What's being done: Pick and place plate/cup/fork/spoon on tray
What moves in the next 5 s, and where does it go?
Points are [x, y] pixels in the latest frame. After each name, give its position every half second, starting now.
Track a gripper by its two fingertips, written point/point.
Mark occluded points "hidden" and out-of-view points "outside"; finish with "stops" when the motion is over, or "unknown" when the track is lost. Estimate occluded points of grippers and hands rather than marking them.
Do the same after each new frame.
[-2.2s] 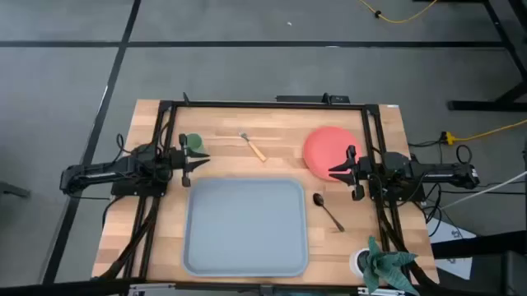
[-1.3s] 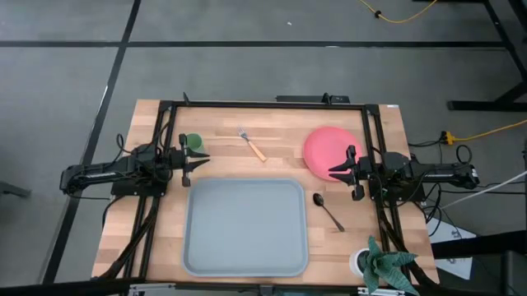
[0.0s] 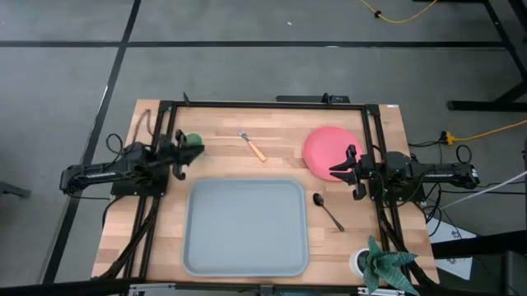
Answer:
robot's left gripper: [203, 143]/[203, 146] [207, 129]/[209, 131] [211, 109]/[214, 112] [211, 105]/[213, 108] [213, 108]/[217, 112] [208, 116]/[212, 119] [209, 131]/[213, 134] [201, 139]/[206, 141] [198, 144]/[203, 146] [197, 149]/[201, 151] [193, 148]/[196, 151]

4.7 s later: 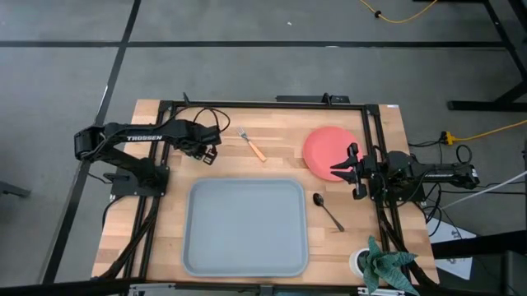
green cup: hidden hidden [252, 155] hidden hidden hidden hidden hidden hidden [286, 194] [286, 194]
robot's left gripper: [195, 149]/[199, 151] [196, 147]/[196, 147] [246, 152]/[246, 152] [278, 188]/[278, 188] [281, 207]/[281, 207] [285, 204]/[284, 207] [286, 202]/[285, 206] [290, 203]/[289, 207] [261, 178]/[260, 182] [222, 152]/[223, 157] [202, 137]/[203, 141]

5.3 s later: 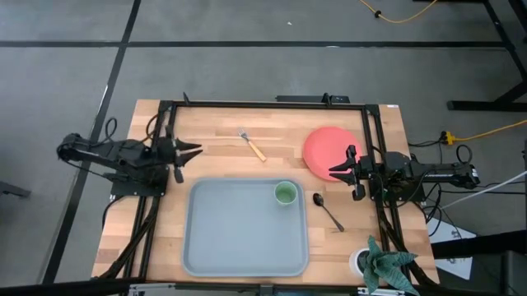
robot's left gripper: [202, 146]/[203, 150] [205, 158]/[205, 162] [209, 163]/[209, 167] stops
robot's right gripper: [330, 174]/[329, 170] [330, 174]/[329, 170] [330, 174]/[329, 170] [326, 177]/[326, 173] [332, 176]/[332, 172] [320, 174]/[321, 171] [316, 162]/[318, 159] [322, 173]/[324, 170] [317, 183]/[318, 179] [318, 182]/[319, 178] [322, 178]/[323, 175]

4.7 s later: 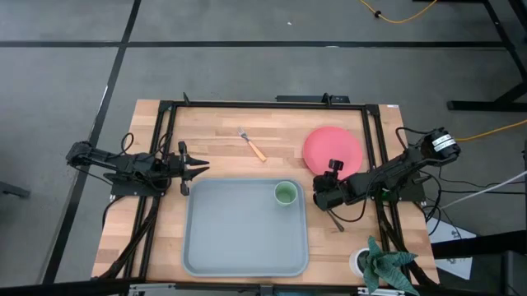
pink plate: [332, 153] [333, 151] [333, 149] [319, 138] [295, 153] [271, 190] [248, 227] [244, 234] stops
robot's right gripper: [318, 180]/[319, 177] [324, 177]/[325, 174] [326, 173]/[326, 172] [314, 163]/[314, 163] [279, 173]/[279, 173] [278, 232]/[278, 232] [269, 250]/[269, 250] [271, 253]/[270, 250] [274, 254]/[272, 251] [275, 255]/[271, 249] [290, 241]/[288, 233]

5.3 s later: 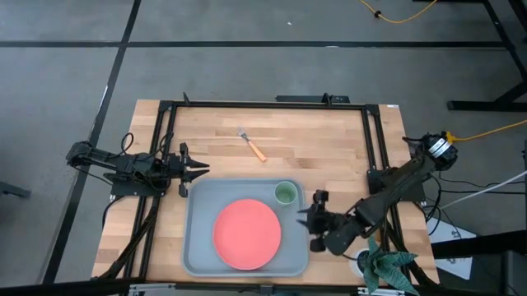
dark metal spoon: [328, 212] [328, 212] [328, 212] [328, 212] [328, 212] [328, 212] [329, 211] [330, 210] [329, 209] [316, 213] [302, 231]
robot's right gripper: [298, 221]/[298, 213] [316, 200]/[319, 193] [317, 199]/[320, 193] [320, 194]/[323, 189] [324, 207]/[327, 202] [326, 213]/[330, 208] [327, 213]/[331, 209] [329, 211]/[331, 209] [330, 209]/[330, 208] [316, 214]/[316, 214] [299, 234]/[299, 234]

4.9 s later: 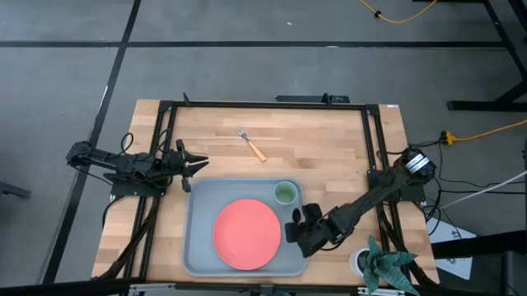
robot's right gripper: [300, 233]/[300, 233] [295, 234]/[296, 234] [294, 233]/[296, 233] [291, 235]/[293, 235] [290, 235]/[291, 234] [292, 236]/[294, 236] [292, 236]/[293, 236] [293, 233]/[294, 233] [290, 231]/[294, 231] [290, 243]/[294, 242] [291, 248]/[295, 248]

